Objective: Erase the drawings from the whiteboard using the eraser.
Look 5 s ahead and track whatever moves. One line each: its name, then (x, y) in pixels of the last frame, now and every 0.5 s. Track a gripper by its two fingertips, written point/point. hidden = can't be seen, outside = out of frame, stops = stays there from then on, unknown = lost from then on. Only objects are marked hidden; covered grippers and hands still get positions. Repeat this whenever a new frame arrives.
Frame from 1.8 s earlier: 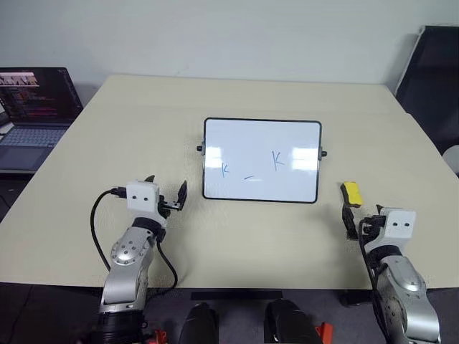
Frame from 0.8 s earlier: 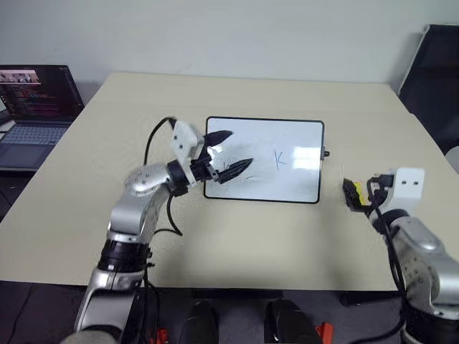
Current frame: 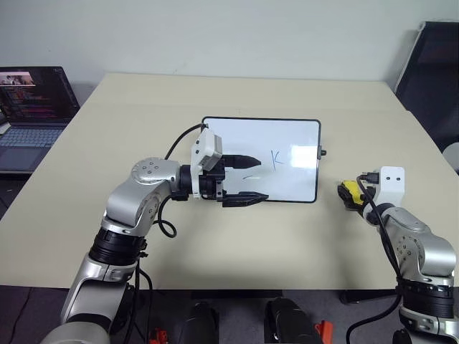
yellow and black eraser: (351, 194) (351, 194) (342, 190) (308, 175) (285, 165) (283, 171) (280, 178) (279, 171) (277, 160) (273, 154) (278, 161)
left gripper: (261, 163)/(269, 196) (253, 168)/(262, 199) (241, 169)/(252, 197) (231, 165)/(246, 190) (222, 167)/(238, 192) (220, 172)/(236, 197) (218, 176)/(235, 201) (220, 175)/(236, 201) (221, 174)/(237, 200) (220, 173)/(236, 200) (214, 173)/(232, 197)
right gripper: (338, 186)/(364, 181) (339, 185)/(358, 182) (328, 184)/(346, 180) (293, 172)/(312, 167) (271, 165)/(289, 159) (272, 173)/(286, 165) (272, 181)/(284, 171) (270, 175)/(282, 164) (268, 164)/(280, 152) (264, 156)/(276, 146) (266, 163)/(281, 154)

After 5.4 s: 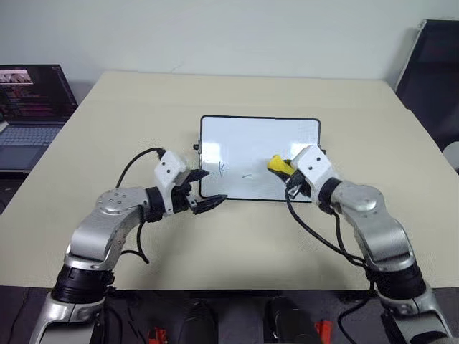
yellow and black eraser: (282, 168) (274, 186) (265, 194) (246, 177) (259, 175) (265, 170) (260, 178) (271, 189) (248, 183) (242, 175) (236, 166)
left gripper: (209, 173)/(228, 196) (194, 183)/(213, 205) (186, 192)/(205, 215) (189, 189)/(208, 212) (192, 186)/(211, 209) (187, 184)/(207, 205) (176, 178)/(199, 197) (169, 173)/(193, 189) (170, 173)/(194, 190) (173, 175)/(196, 193) (176, 177)/(198, 196)
right gripper: (268, 168)/(285, 160) (258, 187)/(276, 178) (250, 196)/(266, 186) (237, 181)/(248, 169) (251, 180)/(260, 167) (255, 173)/(267, 161) (245, 178)/(262, 169) (253, 188)/(272, 181) (233, 185)/(249, 173) (230, 178)/(242, 166) (226, 172)/(235, 158)

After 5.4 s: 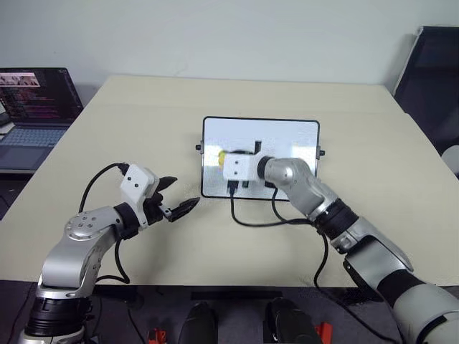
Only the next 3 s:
yellow and black eraser: (231, 160) (281, 161) (332, 173) (353, 192) stops
left gripper: (178, 178)/(200, 198) (210, 172)/(228, 196) (254, 169)/(266, 199) (300, 182)/(303, 217) (286, 176)/(293, 209) (203, 165)/(228, 182) (146, 178)/(179, 182)
right gripper: (224, 166)/(229, 151) (270, 162)/(281, 153) (319, 169)/(336, 165) (340, 187)/(358, 182) (342, 185)/(369, 180) (341, 180)/(375, 179) (334, 188)/(369, 187)

